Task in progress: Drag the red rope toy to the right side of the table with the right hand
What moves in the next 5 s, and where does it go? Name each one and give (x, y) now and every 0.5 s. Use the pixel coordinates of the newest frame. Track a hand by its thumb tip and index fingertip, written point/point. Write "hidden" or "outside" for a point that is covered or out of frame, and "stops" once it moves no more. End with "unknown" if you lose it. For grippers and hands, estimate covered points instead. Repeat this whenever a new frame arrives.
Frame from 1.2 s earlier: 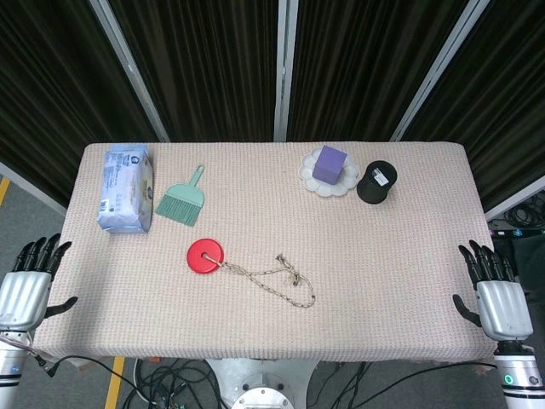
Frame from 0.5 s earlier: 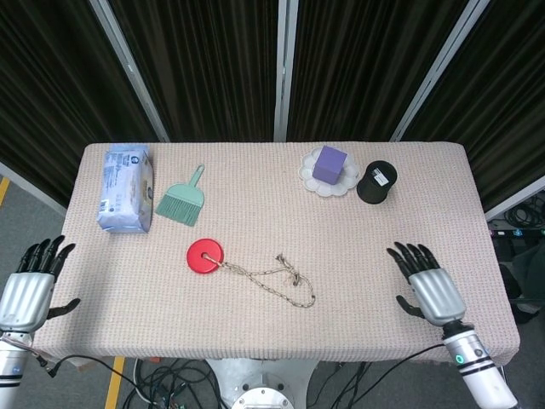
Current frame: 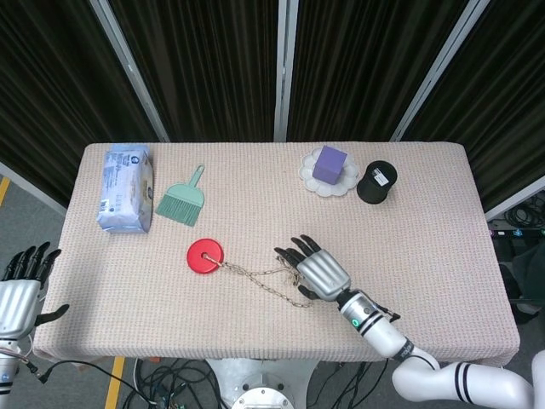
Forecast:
red disc toy with rope: (223, 263) (223, 263) (223, 263) (223, 263) (223, 263) (223, 263) (223, 263) (225, 264) (231, 264) (246, 263) (276, 260)
left robot hand: (68, 306)/(60, 251) (64, 308)/(55, 252) (60, 310)/(50, 255) (58, 312)/(48, 256) (57, 313)/(47, 257) (56, 314)/(45, 260) (58, 315)/(47, 260) (59, 315)/(48, 260) (61, 314)/(51, 259) (66, 312)/(57, 257) (72, 311)/(64, 256)
right robot hand: (299, 286)/(275, 249) (267, 286)/(245, 249) (254, 287)/(233, 254) (253, 285)/(234, 258) (252, 282)/(238, 264) (251, 285)/(237, 269) (254, 284)/(241, 271) (260, 279)/(250, 271) (275, 268)/(270, 266) (307, 254)/(303, 251) (356, 241)/(352, 237)

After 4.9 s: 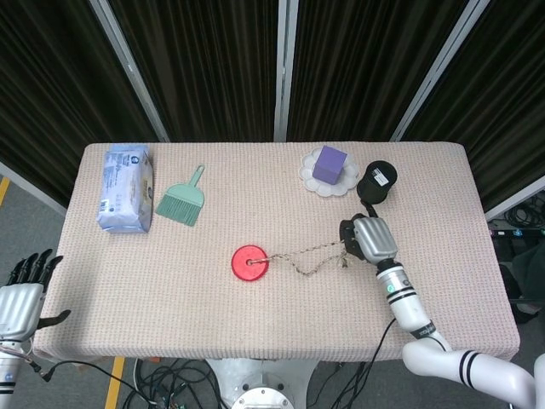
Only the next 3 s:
red disc toy with rope: (267, 261) (316, 256) (356, 253) (387, 249) (394, 248) (385, 248) (379, 249)
left robot hand: (70, 311)/(62, 256) (78, 310)/(72, 256) (83, 310)/(79, 256) (87, 310)/(83, 256) (84, 311)/(81, 257) (82, 312)/(77, 257) (82, 313)/(77, 259)
right robot hand: (345, 242)/(341, 238) (399, 239)/(395, 234) (443, 238)/(440, 233) (481, 233)/(479, 227) (460, 231)/(456, 225) (383, 230)/(380, 224) (381, 252)/(375, 201)

